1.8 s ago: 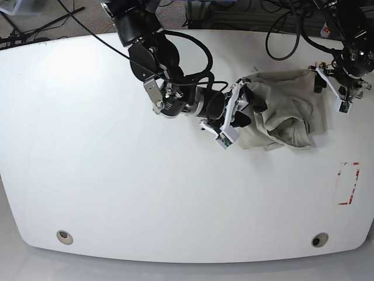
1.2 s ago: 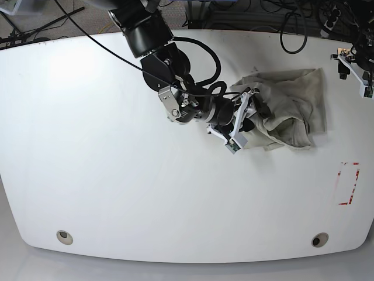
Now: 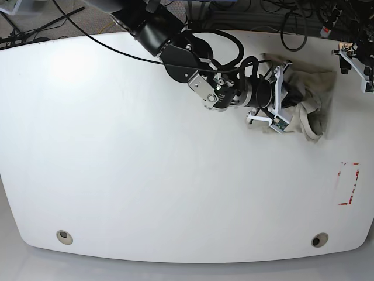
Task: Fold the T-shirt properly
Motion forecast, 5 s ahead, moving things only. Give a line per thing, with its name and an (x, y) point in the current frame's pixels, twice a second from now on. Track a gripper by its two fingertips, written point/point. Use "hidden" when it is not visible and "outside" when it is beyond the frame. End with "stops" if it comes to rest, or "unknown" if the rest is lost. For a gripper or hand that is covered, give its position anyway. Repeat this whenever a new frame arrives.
beige T-shirt: (295, 97) (299, 94) (302, 91) (302, 91) (302, 91) (302, 91) (305, 90) (302, 94) (289, 103) (263, 115) (251, 120)
robot's left gripper: (365, 79)/(346, 76) (366, 82)/(347, 79) (357, 88)/(337, 82) (337, 87)/(317, 81) (329, 94)/(311, 84) (324, 82)/(307, 74) (361, 78)/(344, 75) (352, 73)/(333, 69) (324, 88)/(305, 80) (284, 112)/(267, 101) (296, 112)/(279, 99)
robot's right gripper: (298, 101)/(297, 102) (319, 81)/(299, 105) (285, 117)/(273, 126) (274, 112)/(265, 119) (274, 110)/(264, 116) (269, 110)/(260, 117) (265, 109)/(256, 116) (294, 94)/(285, 103) (275, 97)/(266, 104) (225, 118)/(215, 124) (203, 149)/(194, 152)

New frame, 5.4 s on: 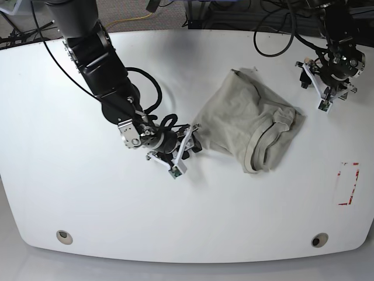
beige T-shirt: (250, 121) (248, 122) (238, 112) (238, 111) (238, 109) (239, 107) (238, 110) (236, 115) (234, 117) stops
robot's left gripper: (324, 102)/(306, 94) (306, 133)/(289, 126) (278, 152)/(261, 142) (300, 160)/(282, 148) (289, 118)/(272, 104) (280, 97)/(263, 83) (279, 91)/(263, 77) (279, 88)/(262, 74) (279, 91)/(263, 77) (284, 138)/(265, 123) (281, 167)/(263, 155)
robot's right gripper: (198, 151)/(187, 156) (207, 138)/(197, 144) (215, 98)/(205, 106) (197, 108)/(188, 116) (189, 138)/(176, 149) (202, 131)/(186, 139) (199, 144)/(198, 144) (199, 170)/(198, 171) (196, 166)/(183, 172) (189, 132)/(173, 145) (209, 105)/(200, 113)

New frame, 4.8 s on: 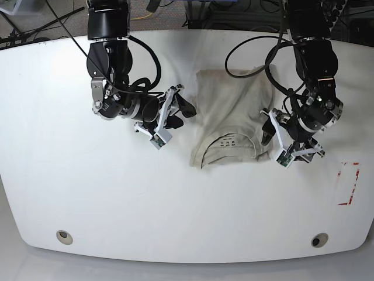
beige T-shirt: (234, 118) (234, 118) (235, 117) (241, 115) (240, 119) (240, 119) (252, 123) (276, 126) (348, 122) (366, 102) (368, 97)
robot's left gripper: (283, 164)/(264, 151) (277, 164)/(260, 154) (263, 154)/(262, 153) (272, 175)/(271, 175) (293, 188)/(268, 173) (257, 166)/(228, 148) (257, 134)/(224, 128) (290, 128)/(261, 124) (363, 114)/(337, 111) outside/(359, 86) (354, 126)/(323, 121)
robot's right gripper: (192, 115)/(181, 124) (223, 92)/(212, 105) (224, 88)/(217, 94) (228, 82)/(222, 89) (228, 89)/(222, 98) (190, 118)/(182, 124) (163, 129)/(154, 134) (163, 130)/(154, 134) (163, 130)/(155, 135) (163, 134)/(155, 139) (144, 146)/(135, 152)

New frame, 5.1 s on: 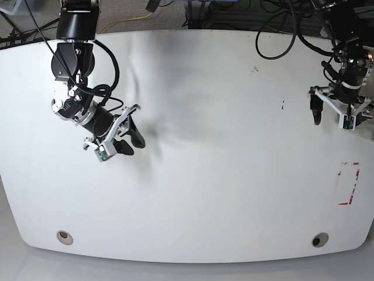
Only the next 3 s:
robot's left gripper: (351, 130)/(320, 126) (312, 97)/(281, 96) (300, 35)/(267, 33) outside outside (276, 3)/(255, 2) (278, 3)/(257, 2)
robot's right gripper: (139, 145)/(130, 151) (115, 116)/(104, 119) (110, 52)/(101, 54) outside outside (143, 9)/(135, 8) (140, 11)/(132, 11)

